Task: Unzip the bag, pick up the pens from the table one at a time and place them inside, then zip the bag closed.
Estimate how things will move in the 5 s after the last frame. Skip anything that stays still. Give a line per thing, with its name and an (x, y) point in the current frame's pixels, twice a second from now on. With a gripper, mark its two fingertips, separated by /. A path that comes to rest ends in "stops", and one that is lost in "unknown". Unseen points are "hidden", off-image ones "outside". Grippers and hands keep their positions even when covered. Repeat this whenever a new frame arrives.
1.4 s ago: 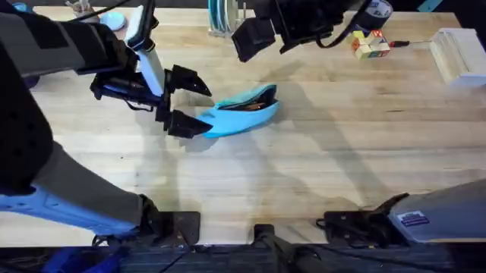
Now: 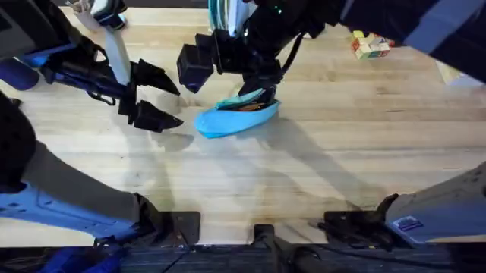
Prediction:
robot's left gripper: (180, 94)/(184, 118) (180, 94)/(184, 118) (180, 94)/(184, 118) (180, 94)/(184, 118) (180, 94)/(184, 118) (180, 94)/(184, 118) (180, 94)/(184, 118) (180, 93)/(184, 118) (192, 95)/(194, 121) (206, 99)/(208, 127) (216, 110)/(216, 112)
robot's right gripper: (195, 86)/(238, 89) (194, 89)/(236, 93) (195, 91)/(234, 96) (197, 95)/(231, 99) (202, 104)/(232, 102) (214, 103)/(225, 102) (220, 103)/(220, 103) (216, 97)/(216, 97) (216, 92)/(216, 92) stops

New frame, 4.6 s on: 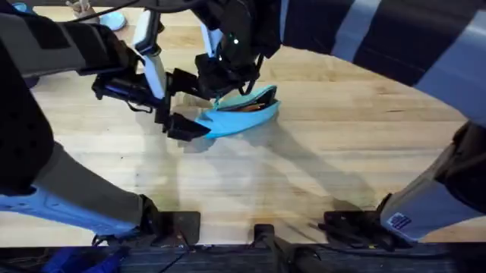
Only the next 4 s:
robot's left gripper: (210, 99)/(211, 127) (216, 111)/(216, 111) (217, 109)/(217, 109) (218, 109)/(218, 109) (218, 109)/(218, 109) (218, 109)/(218, 109) (217, 96)/(218, 124) (214, 89)/(216, 118) (175, 48)/(192, 82)
robot's right gripper: (216, 92)/(216, 92) (222, 90)/(222, 90) (264, 71)/(264, 71) (295, 88)/(295, 88) (312, 95)/(312, 95) (305, 56)/(325, 56) (294, 54)/(332, 53) (296, 60)/(334, 58) (296, 62)/(334, 60)

